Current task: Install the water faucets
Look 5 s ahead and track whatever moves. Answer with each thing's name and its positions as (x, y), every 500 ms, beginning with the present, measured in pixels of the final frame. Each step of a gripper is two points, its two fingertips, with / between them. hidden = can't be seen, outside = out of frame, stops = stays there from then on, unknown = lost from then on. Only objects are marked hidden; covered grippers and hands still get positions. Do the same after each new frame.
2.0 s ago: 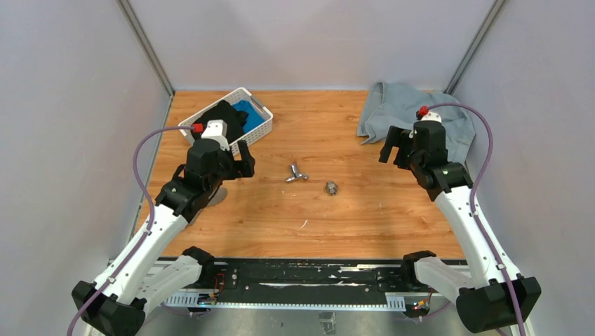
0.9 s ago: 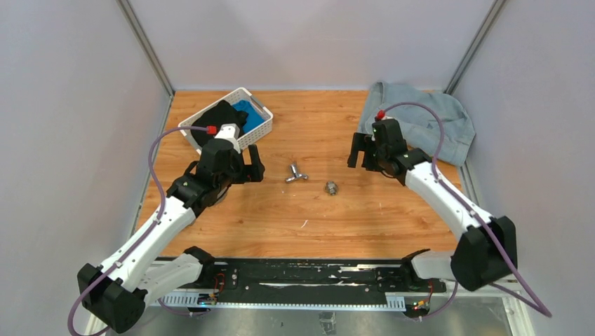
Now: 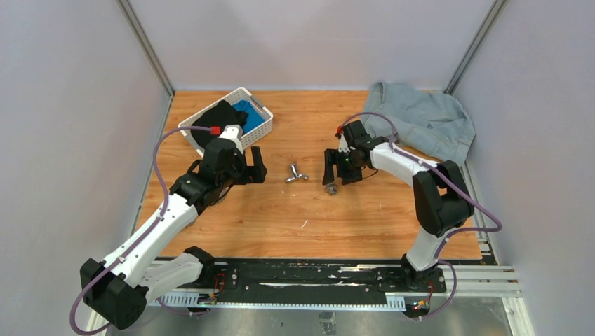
chrome faucet: (297, 174) (297, 174) (297, 174) (297, 174) (297, 173) (297, 172) (297, 172) (329, 164) (336, 172) (331, 177) (328, 178)
small metal pipe fitting: (331, 188) (331, 188) (330, 189) (316, 194) (307, 196) stops
robot's left gripper: (238, 170)/(265, 169) (238, 170)/(265, 169) (238, 170)/(265, 169) (237, 169)/(264, 169) (230, 168)/(258, 166) (228, 169)/(256, 167) (226, 169)/(254, 167) (253, 169)/(279, 170) (305, 168)/(322, 171) (316, 173)/(327, 174) (320, 175)/(322, 175)
robot's right gripper: (324, 183)/(342, 184) (325, 186)/(339, 186) (324, 188)/(335, 188) (316, 193)/(325, 192) (299, 196)/(316, 193) (293, 172)/(313, 168) (293, 171)/(299, 170) (322, 165)/(330, 164) (332, 167)/(339, 169) (321, 171)/(327, 173) (317, 171)/(323, 174)

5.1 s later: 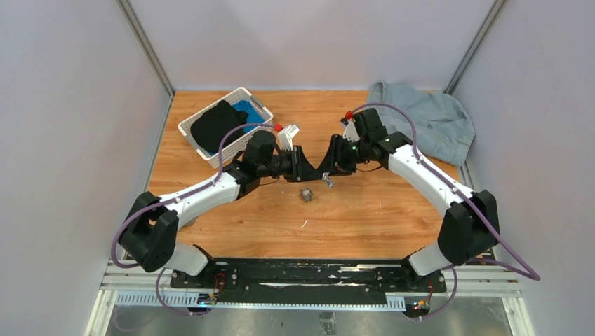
chrome faucet: (327, 178) (331, 175) (330, 161) (330, 159) (330, 161) (332, 167) (333, 169) (333, 171) (330, 171) stops
robot's left gripper: (320, 176)/(322, 176) (323, 174)/(325, 174) (323, 166)/(324, 166) (323, 163)/(324, 162) (316, 165)/(322, 165) (318, 155)/(327, 157) (312, 157)/(332, 160) (326, 160)/(342, 161) (331, 161)/(339, 162) (326, 161)/(334, 161) (326, 161)/(334, 161)
robot's right gripper: (317, 172)/(324, 175) (324, 167)/(334, 171) (328, 169)/(329, 171) (328, 166)/(328, 166) (328, 169)/(328, 168) (333, 174)/(334, 174) (337, 175)/(338, 175) (335, 176)/(337, 176) (335, 176)/(337, 176) (326, 175)/(334, 173) (322, 176)/(327, 175)

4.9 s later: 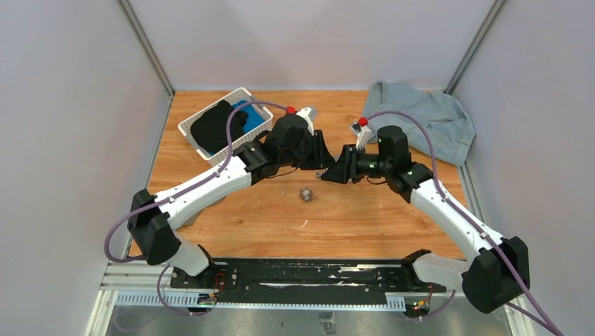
chrome faucet: (326, 172) (323, 170) (326, 170) (346, 172) (367, 175) (366, 177) (362, 178) (361, 179) (360, 179) (370, 168) (343, 166)
small metal pipe fitting: (306, 195) (306, 195) (306, 195) (306, 195) (306, 195) (306, 195) (306, 195) (306, 195) (308, 193) (304, 166) (301, 160)
robot's left gripper: (327, 161)/(334, 161) (324, 160)/(332, 159) (324, 160)/(331, 160) (296, 157)/(322, 154) (291, 189)/(318, 188) (291, 197)/(315, 192) (299, 198)/(319, 192) (302, 198)/(318, 192) (304, 197)/(314, 193) (301, 167)/(309, 160) (301, 158)/(305, 150)
robot's right gripper: (322, 177)/(327, 176) (318, 176)/(323, 175) (319, 176)/(322, 175) (342, 179)/(346, 179) (363, 182)/(369, 182) (361, 185)/(366, 184) (357, 186)/(362, 186) (356, 187)/(361, 187) (355, 188)/(360, 187) (360, 177)/(364, 175) (338, 172)/(343, 168)

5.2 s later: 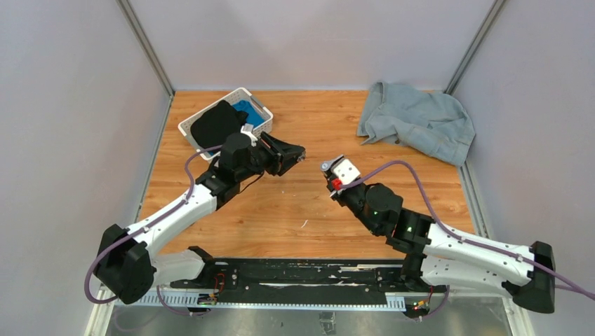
chrome faucet: (331, 165) (351, 167) (360, 172) (359, 174) (357, 177) (357, 178) (356, 179) (355, 180) (341, 181) (324, 173) (312, 178)
small metal pipe fitting: (300, 157) (297, 178) (297, 192) (297, 193) (297, 193) (297, 193) (298, 193) (299, 186) (303, 168) (301, 157) (300, 157)
robot's left gripper: (300, 157)/(303, 148) (289, 166)/(296, 158) (293, 192)/(303, 186) (291, 195)/(301, 190) (286, 198)/(308, 188) (288, 195)/(307, 188) (293, 192)/(304, 188) (292, 188)/(303, 183) (301, 165)/(308, 156) (299, 157)/(303, 147) (298, 158)/(300, 147)
robot's right gripper: (326, 172)/(332, 168) (348, 168)/(355, 166) (359, 181)/(365, 179) (357, 184)/(363, 182) (354, 186)/(360, 184) (355, 186)/(361, 184) (354, 187)/(360, 185) (352, 189)/(358, 186) (339, 188)/(344, 184) (320, 176)/(325, 171) (304, 179)/(307, 176)

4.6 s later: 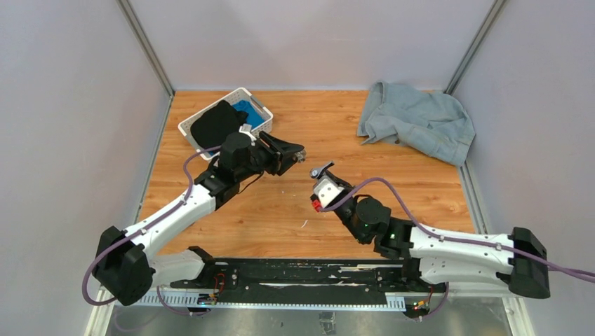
chrome faucet: (322, 172) (311, 179) (300, 185) (295, 184) (295, 177) (295, 173) (295, 172) (294, 171) (292, 170) (290, 169) (290, 166)
robot's right gripper: (319, 175)/(324, 170) (305, 178)/(308, 175) (304, 182)/(305, 179) (297, 180)/(298, 177) (301, 172)/(303, 169) (298, 169)/(299, 167) (298, 169)/(299, 166) (299, 166)/(300, 164) (298, 167)/(300, 164) stops

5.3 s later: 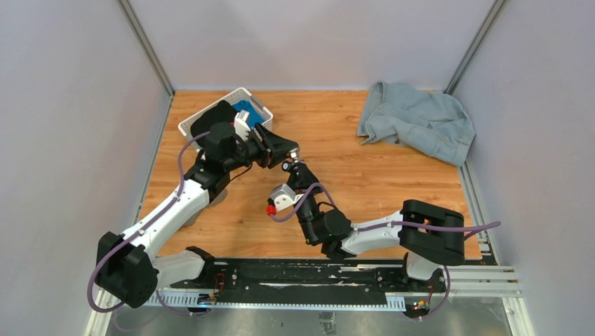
chrome faucet: (291, 163) (304, 156) (323, 150) (358, 160) (366, 174) (368, 176) (369, 176) (370, 176) (372, 176) stops
small metal pipe fitting: (294, 152) (294, 151) (296, 155) (296, 168) (298, 184) hidden hidden (295, 191) stops
robot's left gripper: (294, 152)/(297, 144) (293, 149)/(295, 140) (298, 154)/(299, 146) (292, 165)/(301, 159) (294, 182)/(305, 182) (295, 188)/(306, 188) (285, 189)/(309, 189) (287, 182)/(314, 183) (283, 190)/(309, 188) (285, 195)/(306, 190) (286, 193)/(301, 189)
robot's right gripper: (294, 163)/(299, 160) (297, 155)/(303, 152) (305, 154)/(311, 151) (354, 168)/(360, 167) (362, 182)/(368, 181) (365, 183)/(371, 182) (365, 183)/(371, 182) (365, 183)/(371, 182) (368, 183)/(374, 182) stops

